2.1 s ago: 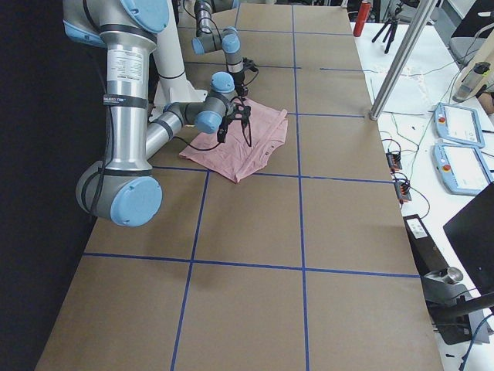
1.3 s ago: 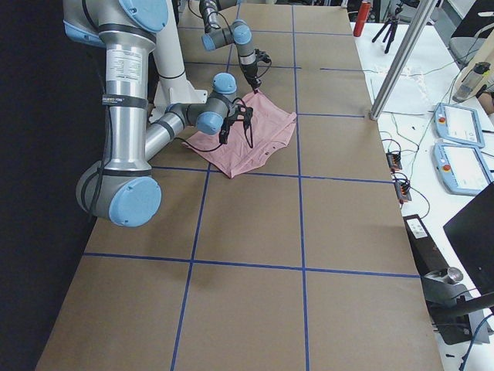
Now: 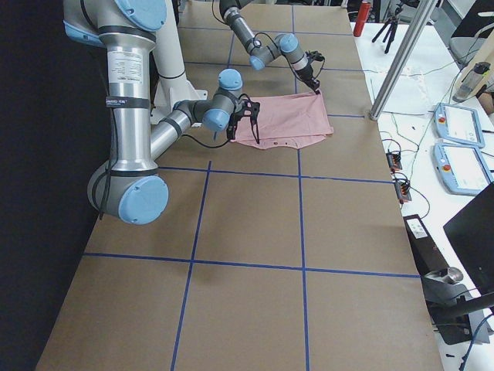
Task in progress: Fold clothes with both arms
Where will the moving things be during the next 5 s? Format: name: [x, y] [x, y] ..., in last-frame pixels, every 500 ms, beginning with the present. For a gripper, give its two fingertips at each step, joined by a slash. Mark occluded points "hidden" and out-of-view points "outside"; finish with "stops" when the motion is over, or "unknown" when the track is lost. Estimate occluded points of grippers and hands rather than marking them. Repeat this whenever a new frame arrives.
robot's left gripper: [317, 94]/[317, 94] [326, 97]/[326, 97] [325, 95]/[330, 98] [310, 90]/[318, 95] [277, 77]/[286, 82] [242, 86]/[251, 93] [235, 91]/[244, 98] [235, 93]/[242, 99] [237, 97]/[238, 98] [240, 94]/[240, 94] [243, 93]/[243, 93]
robot's right gripper: [238, 121]/[233, 138] [239, 120]/[234, 137] [244, 117]/[240, 134] [251, 118]/[246, 135] [252, 117]/[248, 134] [253, 118]/[248, 135] [253, 119]/[249, 136] [254, 119]/[249, 136] [254, 120]/[249, 137] [256, 124]/[250, 140] [252, 122]/[243, 135]

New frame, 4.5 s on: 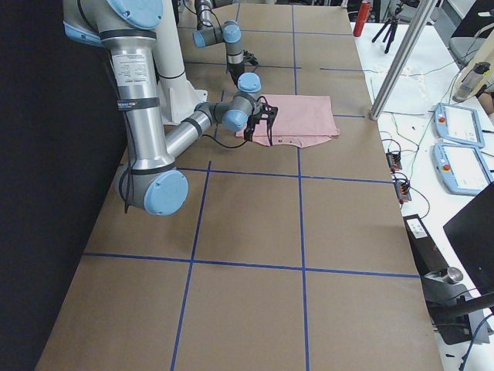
pink shirt: [288, 121] [288, 121] [288, 121] [288, 121] [288, 121] [288, 121] [288, 121] [286, 120] [281, 118] [275, 116] [274, 117]
robot's left gripper: [240, 94]/[240, 94] [243, 93]/[243, 93] [242, 93]/[243, 93] [242, 93]/[242, 93] [242, 92]/[242, 93] [242, 92]/[242, 93] [242, 92]/[242, 93] [242, 92]/[242, 93] [241, 90]/[241, 90] [233, 86]/[233, 86] [223, 80]/[223, 80]
robot's right gripper: [256, 124]/[250, 140] [252, 122]/[243, 135] [248, 122]/[240, 134] [247, 128]/[238, 139] [246, 130]/[238, 141] [245, 132]/[239, 140] [245, 132]/[240, 138] [243, 133]/[242, 135] [243, 130]/[243, 131] [234, 119]/[234, 120] [227, 116]/[226, 116]

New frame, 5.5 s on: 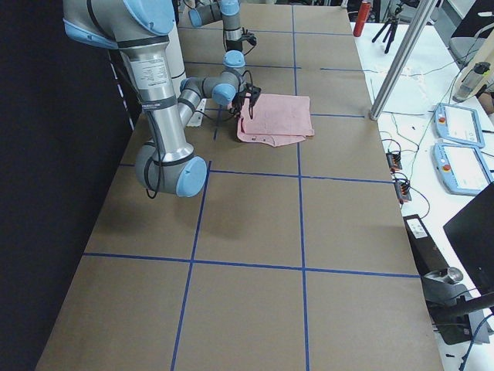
pink shirt: [273, 117] [278, 119] [283, 119] [287, 118] [290, 116] stops
robot's left gripper: [237, 78]/[237, 78] [259, 82]/[259, 82] [278, 82]/[278, 83] [308, 85]/[309, 85] [312, 79]/[319, 82] [315, 62]/[323, 66] [315, 21]/[317, 29] outside/[305, 6] outside outside/[283, 3] outside/[280, 3]
robot's right gripper: [238, 115]/[238, 116] [257, 117]/[257, 118] [275, 121]/[274, 122] [306, 125]/[302, 130] [326, 132]/[318, 144] [342, 139]/[336, 154] [342, 172]/[343, 191] [304, 227]/[309, 253] [280, 239]/[283, 267] [280, 236]/[283, 265] [280, 235]/[280, 263]

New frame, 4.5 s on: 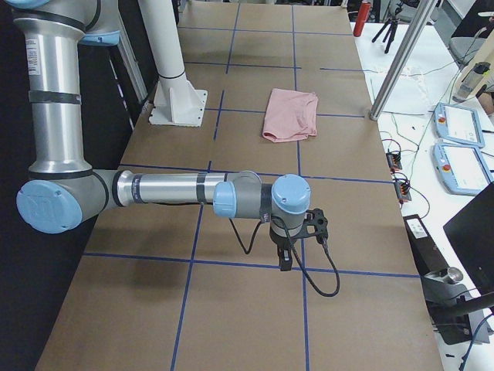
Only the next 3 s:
robot's right gripper: [280, 236]/[283, 265] [280, 235]/[281, 263] [280, 230]/[281, 256] stops

